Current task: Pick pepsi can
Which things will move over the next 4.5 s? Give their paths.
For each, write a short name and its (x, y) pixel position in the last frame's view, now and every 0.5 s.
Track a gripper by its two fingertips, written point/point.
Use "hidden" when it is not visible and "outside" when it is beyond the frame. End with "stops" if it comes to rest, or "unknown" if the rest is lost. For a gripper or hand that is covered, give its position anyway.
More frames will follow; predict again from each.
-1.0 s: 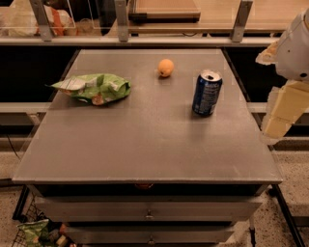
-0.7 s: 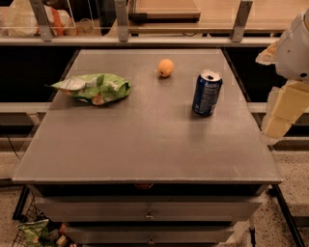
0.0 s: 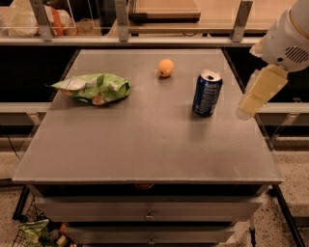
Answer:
blue pepsi can: (207, 93) (207, 93) (207, 93) (207, 93) (207, 93) (205, 94) (202, 97) (198, 93) (200, 83) (210, 66)
robot gripper with yellow fingers: (242, 116)/(252, 51) (225, 104)/(242, 53) (213, 98)/(236, 56) (205, 96)/(229, 57) (203, 99)/(227, 62) (199, 103)/(221, 69) (194, 102)/(209, 79) (192, 95)/(203, 77) (193, 83)/(204, 66) (204, 65)/(215, 47)

